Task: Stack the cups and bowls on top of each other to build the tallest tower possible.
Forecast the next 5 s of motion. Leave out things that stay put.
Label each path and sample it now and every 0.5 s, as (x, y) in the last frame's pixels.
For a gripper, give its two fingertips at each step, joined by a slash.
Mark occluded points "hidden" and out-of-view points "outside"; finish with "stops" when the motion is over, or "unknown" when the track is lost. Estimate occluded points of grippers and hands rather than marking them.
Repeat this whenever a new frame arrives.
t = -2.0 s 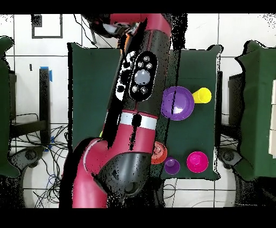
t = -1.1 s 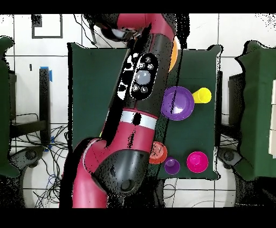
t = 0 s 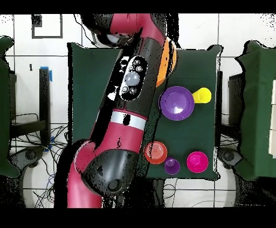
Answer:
gripper: (139, 39)/(139, 39) (139, 39)/(139, 39) (139, 38)/(139, 38) (139, 38)/(139, 38) (137, 38)/(140, 40) (136, 37)/(144, 42) (135, 38)/(142, 43) (125, 39)/(133, 45) (118, 42)/(125, 49) (124, 50)/(131, 59) (133, 61)/(140, 70)

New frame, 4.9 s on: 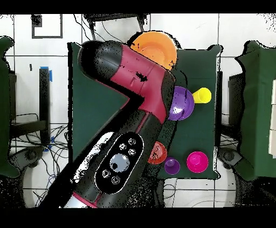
gripper: (133, 59)/(139, 68) (134, 68)/(140, 78) (139, 68)/(144, 78) (156, 72)/(160, 82) (166, 83)/(169, 92) (168, 93)/(172, 101) (167, 98)/(171, 106) (169, 99)/(174, 106) (171, 99)/(175, 106) (170, 103)/(175, 109) (174, 107)/(179, 113)

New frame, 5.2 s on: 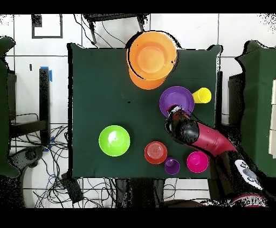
purple bowl: (177, 103) (177, 103) (176, 111) (177, 113) (177, 113) (177, 113) (177, 113) (176, 113) (175, 112) (174, 110) (170, 110)
gripper: (176, 107)/(181, 113) (175, 110)/(180, 116) (171, 115)/(175, 120) (170, 115)/(175, 121) (172, 114)/(177, 120) (178, 112)/(183, 119) (184, 118)/(188, 124) (181, 124)/(185, 130) (181, 126)/(181, 126) (182, 123)/(182, 123) (182, 122)/(182, 122)

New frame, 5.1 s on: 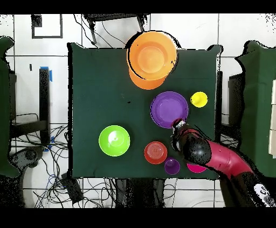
purple bowl: (169, 110) (166, 109) (165, 105) (157, 97) (149, 81) (145, 61) (143, 45) (141, 40) (142, 44) (146, 47) (151, 48)
gripper: (181, 122)/(181, 122) (181, 121)/(181, 121) (182, 116)/(182, 116) (176, 110)/(176, 110) (167, 94)/(167, 94) (166, 73)/(166, 73) (163, 57)/(163, 57) (158, 53)/(158, 53) (159, 56)/(159, 56) (162, 60)/(162, 60) (166, 61)/(166, 61)

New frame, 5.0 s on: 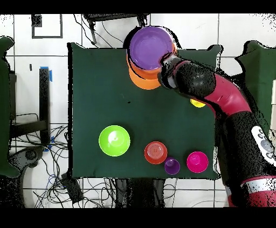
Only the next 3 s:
purple bowl: (151, 48) (154, 49) (153, 52) (153, 55) stops
gripper: (166, 61)/(166, 61) (169, 61)/(169, 61) (167, 63)/(167, 63) (164, 59)/(169, 66) (164, 58)/(169, 66) (168, 52)/(174, 60) (171, 46)/(177, 54)

